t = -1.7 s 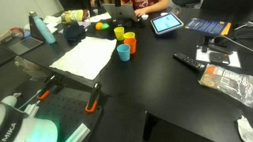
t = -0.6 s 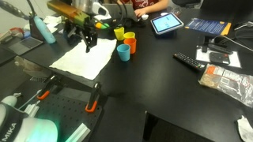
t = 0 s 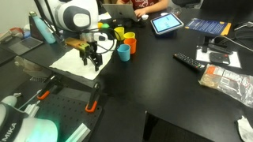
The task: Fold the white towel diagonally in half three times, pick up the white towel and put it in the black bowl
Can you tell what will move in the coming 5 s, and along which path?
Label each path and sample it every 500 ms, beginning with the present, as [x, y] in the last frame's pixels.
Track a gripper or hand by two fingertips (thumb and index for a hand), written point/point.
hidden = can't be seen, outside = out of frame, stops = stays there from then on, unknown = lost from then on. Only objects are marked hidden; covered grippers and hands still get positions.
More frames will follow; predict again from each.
white towel: [87, 56] [87, 57] [87, 57] [90, 62] [91, 55] [91, 49] [90, 50] stops
gripper: [97, 70]/[86, 66] [100, 72]/[93, 68] [99, 70]/[97, 69] [110, 72]/[109, 71] [102, 44]/[101, 44] [88, 32]/[87, 32] [88, 35]/[86, 36] [84, 37]/[78, 38] [89, 38]/[77, 39] [85, 48]/[72, 48] [87, 57]/[73, 56]

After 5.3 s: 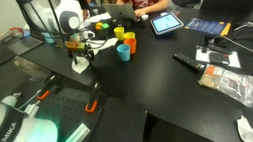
white towel: [89, 52] [89, 52] [91, 51] [92, 48] [94, 45] [96, 44] stops
human hand: [136, 14]/[138, 17] [136, 14]/[138, 17] [136, 14]/[138, 17] [135, 10]/[135, 13] [134, 5]/[133, 8] [132, 1]/[130, 3] outside outside outside outside outside
gripper: [90, 65]/[77, 64] [87, 67]/[80, 67] [86, 68]/[85, 68] [89, 50]/[88, 50] [91, 29]/[89, 30] [99, 35]/[97, 35] [107, 40]/[102, 43] [98, 39]/[87, 43] [88, 42]/[77, 48] [83, 36]/[74, 44] [86, 39]/[78, 46]

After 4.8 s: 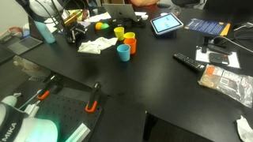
white towel: [96, 45] [96, 45] [97, 45] [98, 45] [98, 45] [102, 44] [105, 45] [107, 46] stops
gripper: [85, 37]/[77, 44] [87, 43]/[79, 49] [89, 45]/[83, 49] [89, 47]/[88, 48] [89, 40]/[88, 41] [101, 38]/[99, 38] [104, 43]/[103, 43] [108, 39]/[101, 42] [105, 38]/[93, 40] [107, 42]/[96, 44] [110, 48]/[101, 50]

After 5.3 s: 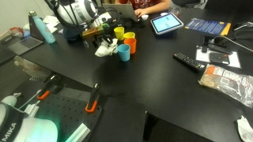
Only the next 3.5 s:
white towel: [107, 47] [103, 43] [93, 21] [90, 14] [95, 15] [100, 18] [103, 21] [104, 22]
gripper: [109, 50]/[104, 51] [105, 43]/[103, 44] [94, 15]/[91, 17] [91, 10]/[89, 12] [96, 14]/[94, 16] [99, 16]/[97, 18] [103, 17]/[98, 22] [98, 14]/[90, 21]

